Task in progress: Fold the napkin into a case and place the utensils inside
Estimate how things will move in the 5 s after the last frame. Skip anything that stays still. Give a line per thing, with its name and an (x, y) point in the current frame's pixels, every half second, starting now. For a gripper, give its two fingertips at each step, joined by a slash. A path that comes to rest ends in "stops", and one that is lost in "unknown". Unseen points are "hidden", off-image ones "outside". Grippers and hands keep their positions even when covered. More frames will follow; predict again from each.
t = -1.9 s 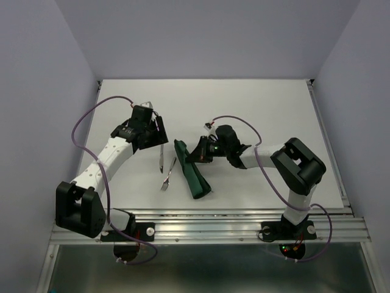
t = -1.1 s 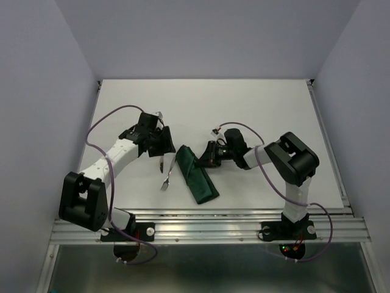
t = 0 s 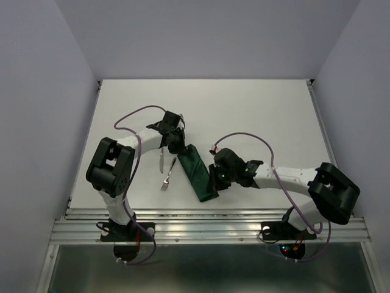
dark green napkin: (198, 174) (200, 168) (208, 144) (210, 144) stops
silver fork: (168, 175) (168, 175) (168, 175) (168, 175) (168, 175) (176, 172) (189, 169) (210, 152) (218, 149) stops
robot's left gripper: (187, 153)/(187, 153) (189, 148)/(189, 148) (197, 128)/(197, 128) (178, 130)/(188, 128) (143, 137)/(154, 133) (138, 144)/(148, 140) (145, 148)/(155, 144) (170, 129)/(170, 129) (185, 124)/(185, 124) (187, 125)/(187, 125) (190, 125)/(190, 125)
robot's right gripper: (207, 188)/(207, 188) (211, 183)/(211, 183) (224, 157)/(225, 157) (215, 152)/(228, 152) (169, 166)/(183, 163) (168, 172)/(175, 170) (185, 172)/(185, 172) (212, 146)/(212, 146) (220, 150)/(220, 150) (222, 150)/(222, 150) (223, 149)/(223, 149)

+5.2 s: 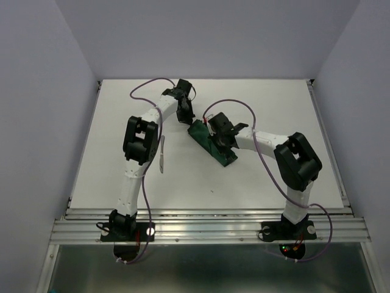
silver fork: (218, 146) (216, 143) (214, 140) (212, 137) (214, 137) (215, 138) (216, 139) (216, 139) (216, 139) (216, 139) hidden
robot's left gripper: (192, 124)/(192, 124) (193, 124)/(193, 124) (194, 124)/(194, 124) (195, 124)/(195, 124) (196, 124)/(196, 124) (196, 124)/(196, 124) (196, 124)/(196, 124) (192, 125)/(192, 125) (172, 125)/(178, 124) (155, 151)/(164, 149) (167, 149)/(169, 149)
robot's right gripper: (221, 149)/(221, 149) (218, 145)/(218, 145) (215, 141)/(215, 141) (214, 139)/(214, 139) (214, 137)/(214, 137) (214, 137)/(216, 135) (214, 138)/(220, 133) (219, 133)/(230, 126) (214, 131)/(233, 128) (209, 147)/(228, 144) (211, 150)/(230, 147)

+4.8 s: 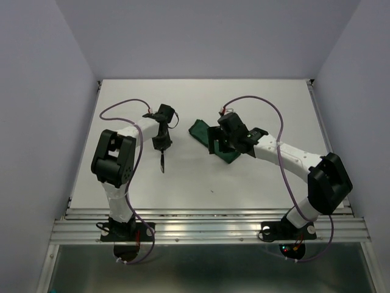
silver table knife: (162, 154) (174, 157) (185, 161) (194, 163) (194, 163) (194, 162) (202, 162) (214, 154) (226, 151) (227, 154) (226, 157)
robot's left gripper: (162, 150)/(165, 149) (186, 156)/(190, 154) (174, 152)/(184, 147) (151, 150)/(161, 144) (153, 153)/(162, 148) (156, 146)/(164, 142) (162, 134)/(170, 130) (171, 130)/(179, 126) (180, 127)/(187, 125) (184, 129)/(191, 127) (188, 129)/(195, 126)
robot's right gripper: (210, 148)/(228, 146) (211, 149)/(230, 146) (199, 155)/(216, 150) (189, 159)/(200, 155) (191, 159)/(196, 157) (193, 157)/(193, 157) (198, 156)/(199, 156) (214, 146)/(215, 145) (225, 145)/(225, 145) (225, 151)/(225, 150) (223, 154)/(224, 153)

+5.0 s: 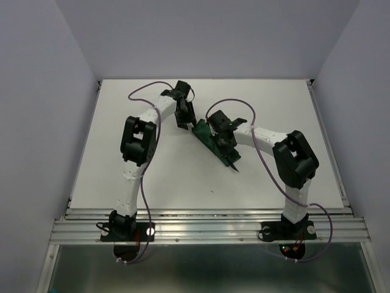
silver table knife: (226, 157) (221, 153) (217, 148) (216, 146) (217, 146) (218, 146) (218, 146) (218, 146) (218, 144) stops
robot's right gripper: (223, 154)/(224, 153) (219, 149)/(220, 149) (215, 145)/(216, 145) (214, 144)/(214, 143) (213, 145)/(218, 142) (215, 147)/(218, 145) (215, 146)/(219, 145) (217, 146)/(219, 144) (217, 145)/(218, 144) (216, 141)/(217, 141) (214, 142)/(217, 140)

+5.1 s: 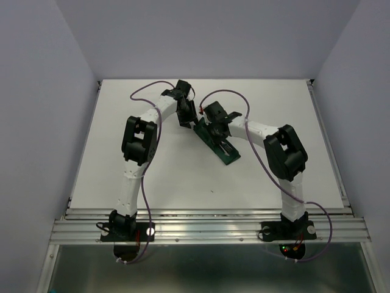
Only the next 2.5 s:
robot's left gripper: (191, 128)/(198, 125) (190, 127)/(196, 125) (198, 126)/(198, 126) (205, 124)/(205, 124) (204, 121)/(204, 121) (200, 101)/(208, 101)
robot's right gripper: (214, 142)/(218, 140) (218, 133)/(231, 128) (251, 132)/(267, 136) (252, 142)/(267, 148) (254, 138)/(272, 145) (267, 133)/(285, 144)

